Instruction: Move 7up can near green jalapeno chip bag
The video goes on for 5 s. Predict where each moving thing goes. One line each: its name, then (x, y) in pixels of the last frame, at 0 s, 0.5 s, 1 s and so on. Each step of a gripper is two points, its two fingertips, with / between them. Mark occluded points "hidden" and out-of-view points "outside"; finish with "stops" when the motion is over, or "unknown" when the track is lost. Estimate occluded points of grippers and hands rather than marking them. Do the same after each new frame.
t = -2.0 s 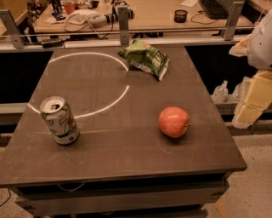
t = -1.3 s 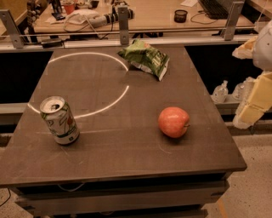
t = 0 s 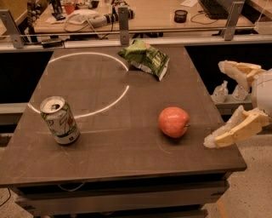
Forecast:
7up can: (60, 120) (60, 120) (60, 120) (60, 120) (60, 120) (60, 120) (60, 120) (60, 120) (60, 120) (61, 119) (63, 115)
robot gripper with cream fingers: (206, 143)/(220, 65) (198, 143)/(212, 62) (177, 149)/(193, 68) (148, 156)/(168, 75) (116, 161)/(138, 81) (88, 163)/(111, 84) (67, 161)/(90, 83) (57, 157)/(82, 84) (50, 152)/(76, 88) (48, 144)/(72, 94) (54, 132)/(72, 97)

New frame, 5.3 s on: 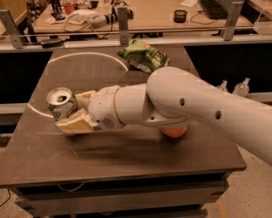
7up can: (65, 112) (100, 94) (143, 78) (172, 63) (186, 62) (183, 65) (184, 65) (187, 62) (192, 58) (191, 54) (183, 49)
robot gripper with cream fingers: (57, 124)/(71, 99) (89, 106)/(105, 83) (131, 88)/(151, 69) (158, 72)/(181, 53) (172, 71)/(195, 52) (171, 73)/(192, 57) (172, 71)/(193, 57) (175, 67)/(195, 55) (179, 63)/(198, 52) (179, 58)/(197, 49) (171, 53)/(189, 44)

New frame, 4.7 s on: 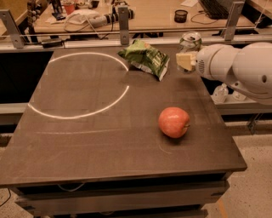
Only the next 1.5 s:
7up can: (189, 52) (181, 48) (177, 49) (176, 50)
robot gripper with cream fingers: (177, 57)/(194, 47) (170, 53)/(187, 44) (166, 53)/(183, 44) (165, 54)/(181, 45)

